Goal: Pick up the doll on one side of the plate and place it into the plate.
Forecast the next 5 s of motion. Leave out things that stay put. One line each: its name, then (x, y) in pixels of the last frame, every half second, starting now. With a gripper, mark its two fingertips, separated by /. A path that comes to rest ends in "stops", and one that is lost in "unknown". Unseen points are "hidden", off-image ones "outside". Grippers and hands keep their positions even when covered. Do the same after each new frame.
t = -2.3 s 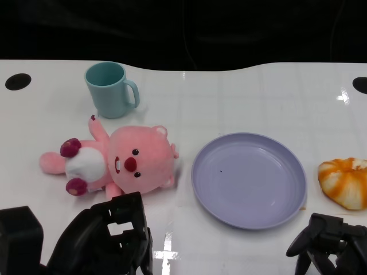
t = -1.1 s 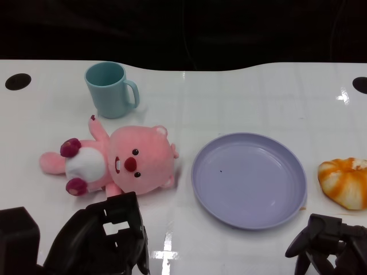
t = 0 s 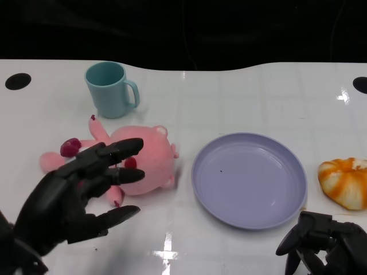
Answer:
pink plush doll: (116, 161) (116, 161) (116, 161) (117, 161) (117, 161) (116, 160) (116, 160) (117, 162) (118, 161) (124, 155) (151, 142)
left gripper: (139, 209)/(143, 142) (124, 191)/(127, 107) (108, 182)/(119, 103) (104, 183)/(116, 112) (100, 184)/(113, 122) (97, 185)/(109, 132) (97, 187)/(107, 141) (97, 188)/(109, 143) (98, 188)/(111, 138) (105, 181)/(118, 126) (133, 168)/(145, 110)
right gripper: (287, 274)/(276, 254) (287, 274)/(276, 254) (288, 274)/(276, 255) (288, 274)/(277, 256) (288, 274)/(277, 258) (289, 274)/(277, 260) (290, 274)/(278, 262) stops

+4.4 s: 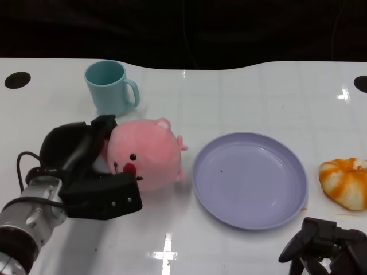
pink plush doll: (119, 157) (146, 145) (174, 141) (205, 150) (236, 158) (245, 167) (241, 163) stops
left gripper: (100, 183)/(113, 129) (128, 171)/(140, 113) (156, 166)/(168, 106) (185, 172)/(198, 113) (214, 178)/(229, 120) (223, 180)/(244, 128) (222, 175)/(249, 121) (213, 172)/(239, 102) (198, 185)/(218, 105) (176, 180)/(192, 129) (163, 193)/(169, 161)

